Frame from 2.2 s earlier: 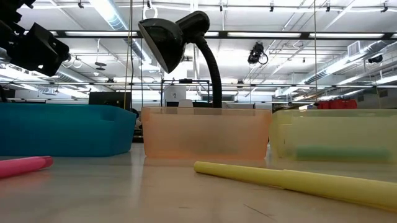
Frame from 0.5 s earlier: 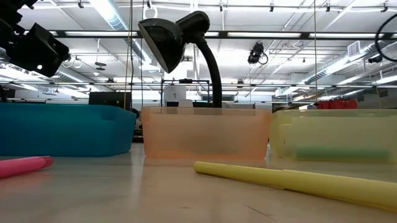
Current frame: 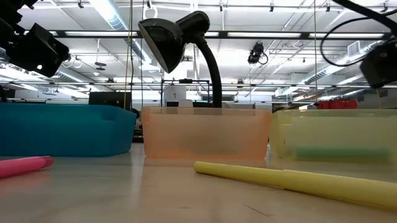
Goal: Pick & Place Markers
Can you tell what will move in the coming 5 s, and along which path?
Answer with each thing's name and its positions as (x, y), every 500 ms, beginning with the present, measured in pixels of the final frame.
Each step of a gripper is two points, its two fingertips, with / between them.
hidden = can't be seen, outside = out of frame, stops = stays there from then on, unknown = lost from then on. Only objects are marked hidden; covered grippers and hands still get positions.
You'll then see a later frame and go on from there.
purple marker: hidden hidden hidden hidden (251, 91) (231, 95) (207, 110) (169, 150) (163, 152) stops
robot's left gripper: (54, 55)/(7, 29) (54, 55)/(7, 29) (54, 55)/(7, 29) (55, 55)/(7, 29) (55, 53)/(7, 26) (55, 50)/(7, 22) (51, 49)/outside stops
robot's right gripper: outside outside (325, 68)/(324, 69) (260, 73)/(260, 74) (219, 83)/(220, 84) (196, 91)/(197, 92) (194, 90)/(195, 92) (183, 86)/(187, 90) (212, 92)/(218, 95) (264, 89)/(266, 90) (395, 93)/(390, 94)

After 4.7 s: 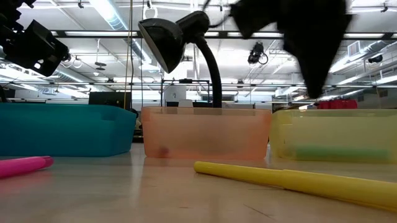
pink marker: hidden hidden hidden hidden hidden hidden hidden hidden hidden (360, 75) (312, 80)
robot's right gripper: (306, 95)/(304, 94) outside outside outside outside outside outside outside outside outside (296, 79)/(296, 79)

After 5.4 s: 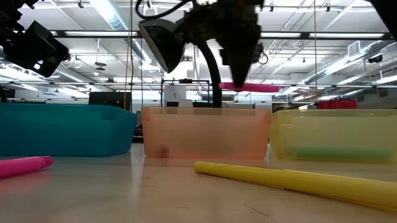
pink marker: (249, 87) (241, 103) (232, 119) (216, 152) stops
robot's left gripper: (52, 50)/(3, 19) (49, 50)/outside (49, 50)/outside (49, 50)/outside (48, 50)/outside (57, 36)/outside (75, 39)/(45, 8) (91, 46)/(69, 20) (95, 49)/(75, 23) (96, 39)/(73, 13) outside
robot's right gripper: (243, 84)/(243, 85) (210, 81)/(210, 81) (209, 104)/(209, 104) (214, 119)/(215, 120) (190, 79)/(188, 87) (247, 33)/(237, 54) (303, 48)/(287, 65) (320, 46)/(300, 61) (335, 29)/(312, 43) (310, 53)/(302, 63) (310, 52)/(303, 65)

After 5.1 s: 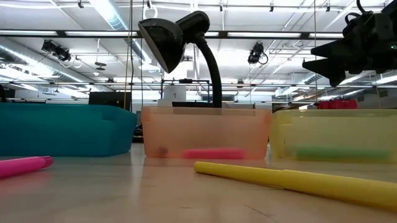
yellow marker: (299, 181) (299, 181) (299, 181) (299, 181) (299, 181) (299, 181) (298, 181) (295, 181) (282, 175) (228, 145) (183, 105)
robot's left gripper: outside (165, 22)/(140, 5) (221, 45)/(194, 29) (234, 84)/(205, 74) (246, 149)/(219, 155) (244, 177)/(215, 188) (235, 183)/(208, 190) (217, 189)/(213, 190) (200, 169)/(197, 170) (166, 147)/(162, 147) (138, 100)/(135, 100)

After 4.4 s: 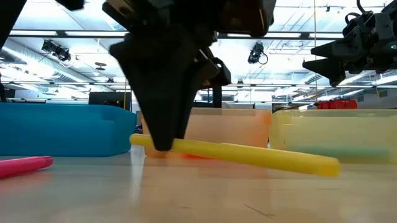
yellow marker: (237, 154) (192, 111) (144, 83) (106, 80) (76, 93) hidden hidden hidden hidden hidden hidden
robot's left gripper: (169, 147)/(166, 147) (147, 109)/(143, 108) (120, 64)/(117, 64) (78, 79)/(75, 78) (59, 95)/(57, 94) (69, 107)/(66, 107) (72, 122)/(70, 122) (74, 123)/(67, 124) (81, 121)/(71, 123) (74, 123)/(59, 124) (77, 91)/(71, 86)

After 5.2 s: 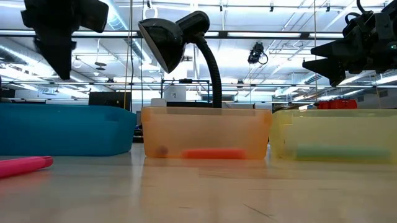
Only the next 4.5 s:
pink marker: (17, 167) (17, 167) (17, 167) (17, 167) (17, 167) (17, 167) (17, 167) (12, 167) (18, 169) (24, 140)
robot's left gripper: (69, 80)/(70, 72) (45, 77)/(60, 69) (29, 79)/(54, 72) (35, 51)/(69, 43) outside/(33, 38) outside outside outside outside outside

